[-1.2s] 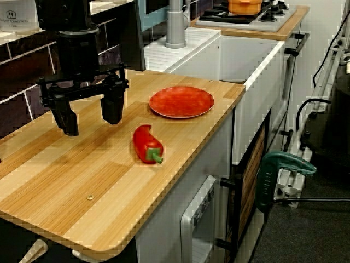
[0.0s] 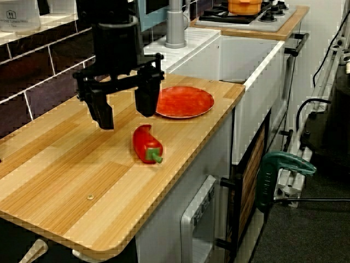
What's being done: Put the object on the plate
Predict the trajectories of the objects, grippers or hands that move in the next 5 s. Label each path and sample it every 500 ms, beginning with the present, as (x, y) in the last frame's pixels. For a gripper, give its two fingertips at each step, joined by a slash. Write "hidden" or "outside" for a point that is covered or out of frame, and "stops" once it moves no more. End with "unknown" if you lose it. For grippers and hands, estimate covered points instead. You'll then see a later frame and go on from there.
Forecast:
red toy pepper: (147, 145) (147, 145) (149, 136) (152, 124) (155, 113) (162, 87) (170, 85) (179, 93) (188, 100) stops
black robot gripper: (108, 128)/(147, 115) (129, 136)/(166, 125) (135, 133)/(169, 122) (137, 126)/(168, 117) (139, 120)/(166, 111) (146, 97)/(171, 88) (155, 94)/(181, 86) (163, 99)/(191, 92) (172, 104)/(201, 98) (151, 94)/(184, 89) (130, 84)/(166, 80)

